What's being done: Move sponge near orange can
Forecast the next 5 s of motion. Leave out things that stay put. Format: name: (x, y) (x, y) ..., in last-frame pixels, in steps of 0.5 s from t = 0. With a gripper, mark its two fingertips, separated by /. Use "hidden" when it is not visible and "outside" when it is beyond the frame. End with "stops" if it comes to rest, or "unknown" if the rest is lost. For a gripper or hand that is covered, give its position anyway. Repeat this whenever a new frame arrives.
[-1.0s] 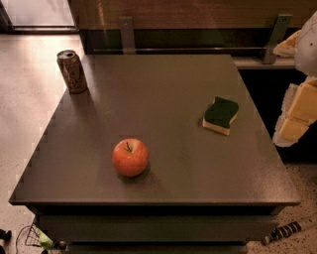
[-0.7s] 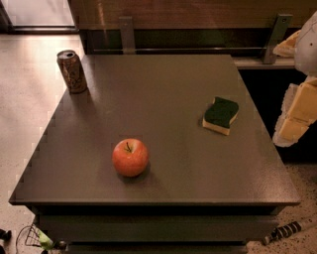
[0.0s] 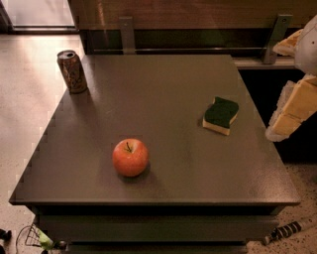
green and yellow sponge: (220, 116) (220, 116) (220, 116) (220, 116) (220, 116) (220, 116) (220, 116) (219, 115) (214, 115) (203, 108) (200, 99)
robot gripper: (270, 136)/(274, 49) (252, 132)/(270, 57) (234, 128)/(266, 64) (217, 133)/(260, 77) (209, 133)/(258, 83) (204, 139)/(253, 95) (199, 144)/(248, 106) (196, 146)/(242, 114) (195, 141)/(232, 115) (207, 123)/(216, 116) (205, 112)/(213, 105)

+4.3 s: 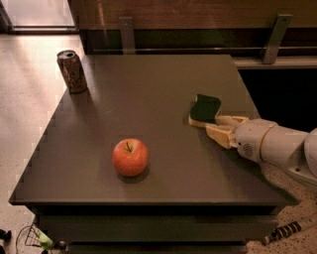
green and yellow sponge: (205, 111) (201, 102) (198, 93) (187, 85) (162, 81) (136, 80) (112, 78) (95, 70) (91, 57) (98, 52) (100, 50)
robot gripper: (207, 127)/(216, 119) (206, 116)/(214, 108) (204, 105)/(212, 98) (196, 96)/(202, 89) (172, 89)/(178, 82) (147, 86)/(152, 79) (123, 83)/(128, 76) (107, 75)/(111, 69) (101, 63)/(105, 57) (107, 58)/(112, 52) (108, 56)/(114, 51)

